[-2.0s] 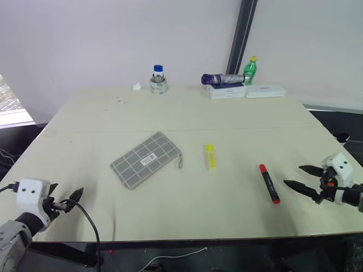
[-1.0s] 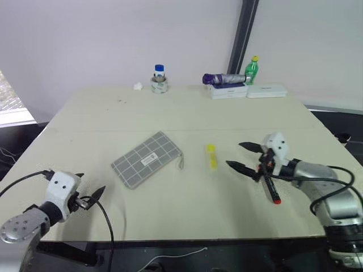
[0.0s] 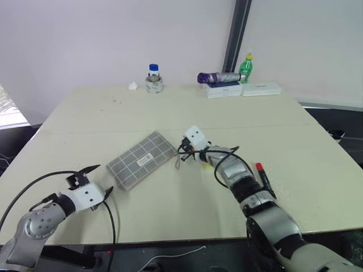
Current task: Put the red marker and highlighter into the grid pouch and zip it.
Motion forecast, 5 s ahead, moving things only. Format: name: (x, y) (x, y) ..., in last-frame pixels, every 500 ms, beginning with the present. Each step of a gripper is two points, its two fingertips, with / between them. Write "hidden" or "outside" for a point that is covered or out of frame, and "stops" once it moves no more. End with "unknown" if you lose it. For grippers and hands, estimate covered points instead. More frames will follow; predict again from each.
gray grid pouch: (142, 160) (140, 161) (137, 163) (136, 161) (144, 146) (153, 144) (155, 146) (157, 147) (167, 145) (165, 143) (160, 141)
left gripper: (100, 165)/(113, 186) (113, 160)/(122, 183) (121, 159)/(124, 181) (128, 172)/(126, 179) (128, 153)/(130, 156) (135, 154)/(137, 157) (138, 155)/(140, 159) (144, 156)/(146, 159) (151, 154)/(153, 157) (148, 152)/(150, 155) (143, 151)/(145, 154)
right gripper: (179, 151)/(185, 142) (173, 152)/(179, 143) (171, 154)/(178, 144) (171, 154)/(178, 145) (180, 138)/(193, 130) (175, 142)/(188, 134) (179, 135)/(183, 133) (161, 148)/(163, 146) (150, 162)/(152, 159) (169, 164)/(176, 158) (200, 163)/(212, 153)

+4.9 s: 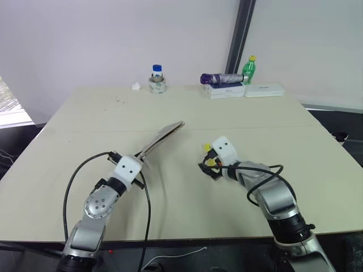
gray grid pouch: (159, 141) (161, 142) (164, 145) (168, 152) (173, 159) (176, 164) (178, 155) (181, 148) (200, 151) (199, 151) (202, 157)
yellow highlighter: (210, 156) (212, 150) (210, 145) (204, 155) (199, 165) (193, 172) hidden hidden hidden hidden hidden
red and black marker: hidden hidden (268, 182) (268, 182) (268, 182) (268, 183) (269, 183) (269, 184) (272, 184) (251, 160) (240, 163)
left gripper: (142, 151)/(145, 154) (144, 151)/(146, 154) (148, 153)/(150, 156) (155, 160)/(156, 163) (162, 167)/(162, 171) (169, 171)/(168, 176) (167, 162)/(168, 165) (167, 154)/(170, 157) (180, 156)/(182, 159) (179, 154)/(181, 158) (185, 161)/(186, 165)
right gripper: (198, 164)/(210, 153) (210, 159)/(218, 151) (214, 155)/(220, 149) (209, 164)/(214, 156) (204, 173)/(208, 163) (204, 179)/(208, 168) (230, 179)/(241, 166) (258, 182)/(274, 169) (269, 190)/(277, 186) (254, 167)/(259, 162) (236, 166)/(240, 161)

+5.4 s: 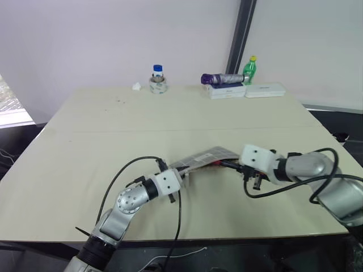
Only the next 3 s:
gray grid pouch: (204, 162) (206, 162) (207, 149) (208, 133) (208, 132) (205, 140) (195, 145)
red and black marker: (232, 165) (217, 164) hidden hidden hidden hidden hidden
left gripper: (189, 167)/(189, 171) (192, 168)/(192, 172) (191, 154)/(193, 158) (190, 139)/(194, 142) (192, 138)/(196, 141) (187, 146)/(191, 148) (174, 148)/(179, 150)
right gripper: (222, 164)/(225, 161) (208, 165)/(211, 161) (204, 161)/(212, 150) (199, 154)/(212, 139) (199, 147)/(207, 140) (229, 134)/(233, 132) (238, 139)/(247, 131)

